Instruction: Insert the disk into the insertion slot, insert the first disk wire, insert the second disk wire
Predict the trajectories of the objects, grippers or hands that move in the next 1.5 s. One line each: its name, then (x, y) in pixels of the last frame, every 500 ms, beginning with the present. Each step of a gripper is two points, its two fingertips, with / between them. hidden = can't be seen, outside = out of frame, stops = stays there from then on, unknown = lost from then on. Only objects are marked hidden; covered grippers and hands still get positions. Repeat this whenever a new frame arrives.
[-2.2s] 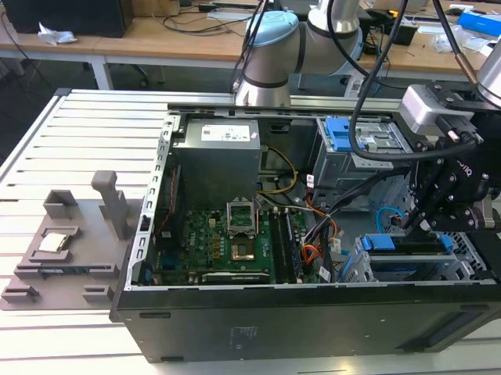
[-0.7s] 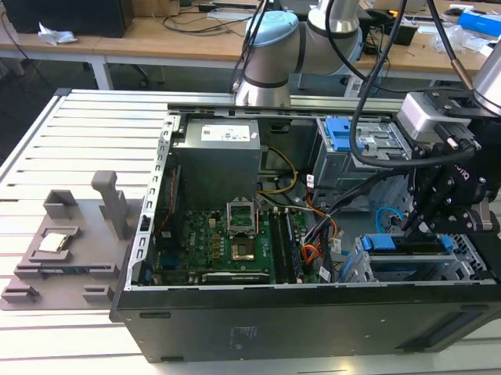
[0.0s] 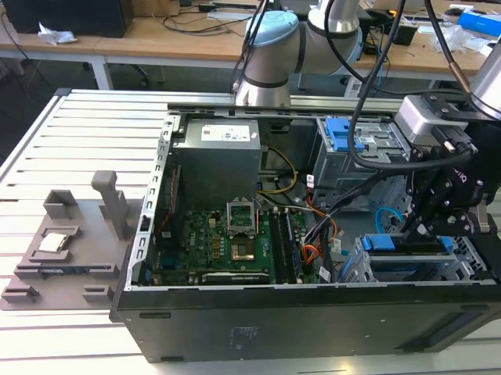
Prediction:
gripper: (408, 232)/(410, 236) (407, 234)/(409, 238) (405, 231)/(410, 240) (416, 214)/(421, 223)

